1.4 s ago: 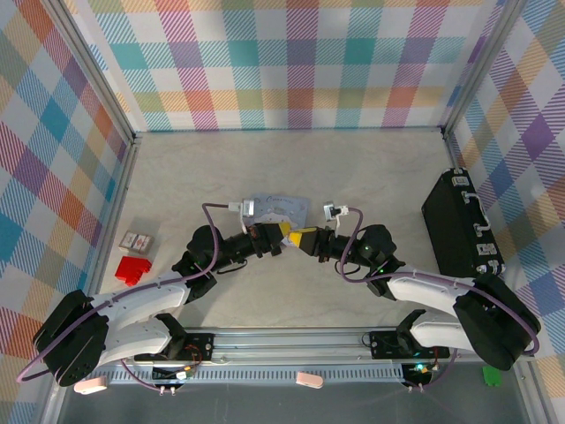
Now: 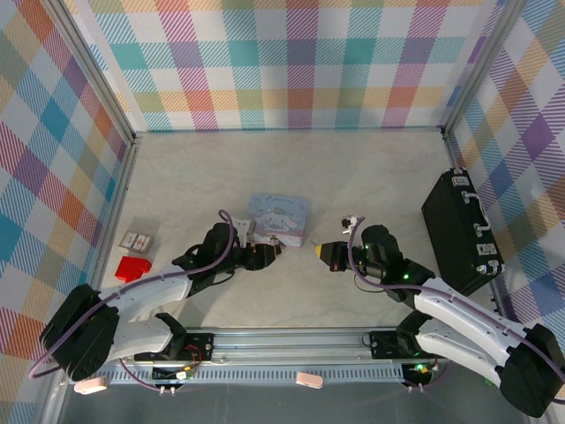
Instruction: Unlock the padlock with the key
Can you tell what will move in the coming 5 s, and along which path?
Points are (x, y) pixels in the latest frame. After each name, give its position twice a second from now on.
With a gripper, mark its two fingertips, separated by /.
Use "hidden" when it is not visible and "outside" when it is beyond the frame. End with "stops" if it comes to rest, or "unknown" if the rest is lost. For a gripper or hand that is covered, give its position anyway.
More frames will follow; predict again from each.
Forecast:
small silver key with ring: (315, 245) (314, 247) (312, 249) (311, 252) (301, 256) (295, 256) (290, 253) (291, 250) (291, 247) (290, 245) (289, 242)
robot's left gripper: (260, 249)/(274, 250) (266, 250)/(278, 251) (276, 240)/(283, 241) (279, 242)/(282, 242) (282, 240)/(284, 239) (285, 238)/(287, 237) (286, 233)/(288, 232) (284, 233)/(286, 231) (285, 229)/(286, 228) stops
robot's right gripper: (318, 249)/(318, 249) (318, 252)/(318, 252) (317, 251)/(317, 251) (314, 256)/(314, 256) (304, 261)/(304, 261) (294, 258)/(294, 258) (292, 255)/(292, 255) (294, 249)/(294, 249) (293, 246)/(293, 246) stops

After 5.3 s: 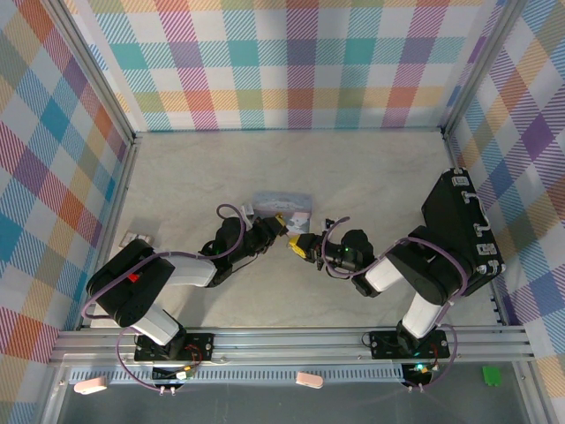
small silver key with ring: (289, 239) (289, 237) (290, 235) (292, 231) (293, 231) (294, 232) (295, 232) (293, 230) (292, 225) (297, 225) (300, 234)
robot's left gripper: (283, 225)/(284, 223) (283, 224)/(284, 222) (285, 220)/(286, 218) (286, 217)/(286, 215) (289, 215)/(289, 213) (286, 220)/(288, 218) (287, 220)/(289, 218) (286, 217)/(288, 215) (287, 212)/(288, 210) (294, 217)/(295, 215) (296, 223)/(298, 221)
robot's right gripper: (291, 240)/(291, 240) (292, 237)/(292, 237) (292, 234)/(292, 234) (295, 230)/(295, 230) (295, 228)/(295, 229) (297, 231)/(297, 231) (297, 231)/(297, 231) (295, 228)/(295, 229) (294, 223)/(294, 223) (298, 225)/(298, 225) (301, 230)/(301, 230)

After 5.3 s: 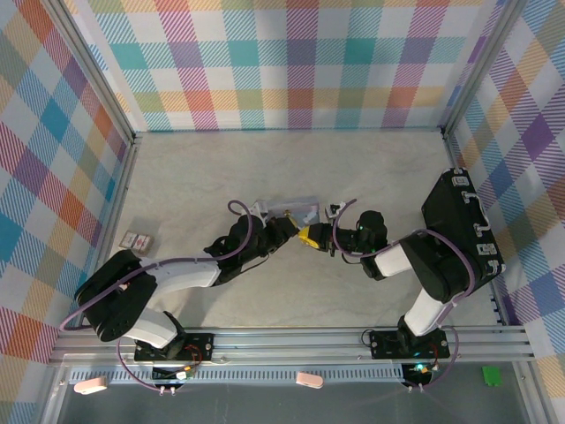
small silver key with ring: (302, 238) (290, 295) (285, 310) (286, 309) (286, 309) (285, 310) (284, 311) (284, 312) hidden (276, 261) (264, 256)
robot's left gripper: (295, 226)/(296, 225) (290, 235)/(292, 234) (275, 242)/(278, 241) (254, 250)/(267, 247) (209, 245)/(229, 242) (200, 251)/(221, 248) (198, 252)/(220, 249) (199, 253)/(221, 250) (215, 253)/(236, 251) (246, 239)/(260, 237) (259, 235)/(269, 234)
robot's right gripper: (301, 232)/(301, 232) (307, 234)/(307, 234) (307, 246)/(311, 247) (278, 291)/(289, 290) (273, 305)/(286, 302) (274, 311)/(287, 307) (278, 314)/(289, 310) (289, 311)/(290, 310) (286, 270)/(286, 270) (277, 266)/(277, 266) (266, 262)/(267, 262)

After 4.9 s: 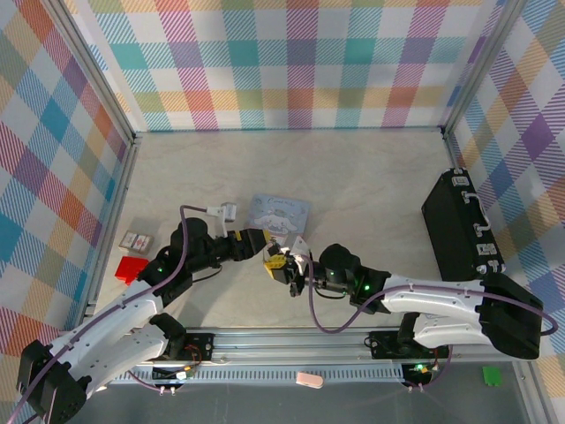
small silver key with ring: (265, 257) (263, 252) (264, 249) (265, 248) (262, 247) (255, 245) (254, 246) (256, 245) (265, 240) (293, 241) (303, 259)
robot's left gripper: (258, 235)/(269, 234) (267, 237)/(273, 236) (269, 238)/(271, 238) (261, 232)/(261, 232) (250, 229)/(250, 229) (252, 231)/(252, 231) (254, 232)/(254, 232) (252, 234)/(253, 234) (240, 231)/(255, 225) (240, 243)/(256, 241) (262, 258)/(276, 259)
robot's right gripper: (267, 263)/(267, 263) (265, 257)/(265, 257) (267, 252)/(267, 252) (268, 251)/(272, 245) (261, 250)/(269, 242) (255, 248)/(262, 241) (251, 246)/(255, 242) (254, 244)/(254, 244) (268, 244)/(268, 244) (295, 247)/(295, 247) (305, 261)/(305, 261)

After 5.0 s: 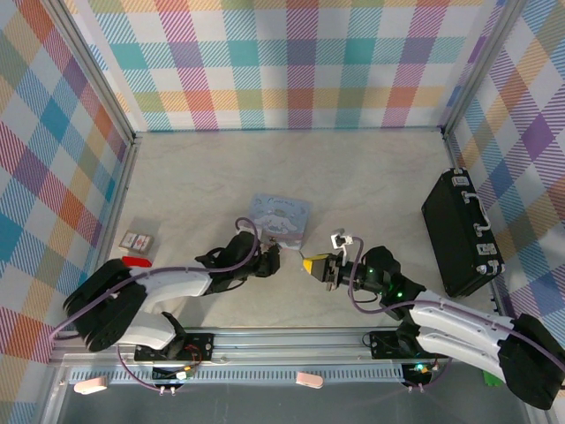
light blue cartoon tin box: (278, 221) (278, 221) (280, 219) (282, 219) (285, 218) (286, 217) (285, 217) (286, 215) (286, 214) (284, 211) (280, 209)
small black padlock: (273, 247) hidden hidden hidden hidden hidden (284, 236) (285, 235) (285, 234) (284, 232) (281, 230)
small silver key with ring: (303, 259) (305, 260) (307, 266) (302, 264) (295, 260) (294, 255) (295, 249) (295, 246) (293, 244) (293, 242) (291, 238)
robot's left gripper: (262, 258)/(276, 259) (270, 248)/(279, 248) (281, 244)/(284, 244) (286, 244)/(290, 244) (287, 238)/(290, 237) (287, 236)/(290, 235) (288, 235)/(290, 233) (289, 231)/(291, 229) (289, 231)/(291, 229) (287, 228)/(289, 226) (285, 225)/(286, 223)
robot's right gripper: (305, 261)/(305, 261) (308, 264)/(308, 263) (308, 270)/(308, 269) (300, 262)/(300, 262) (295, 259)/(295, 259) (299, 254)/(299, 254) (300, 249)/(300, 249) (297, 247)/(297, 247) (296, 245)/(296, 245) (296, 243)/(296, 243) (294, 238)/(294, 238)

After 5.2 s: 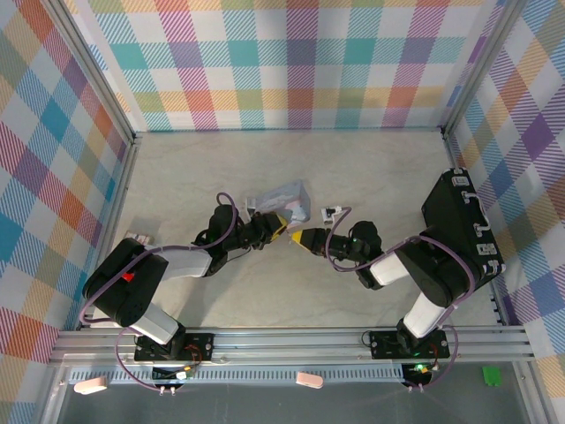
light blue cartoon tin box: (279, 208) (275, 204) (273, 203) (273, 203) (273, 203) (272, 202) stops

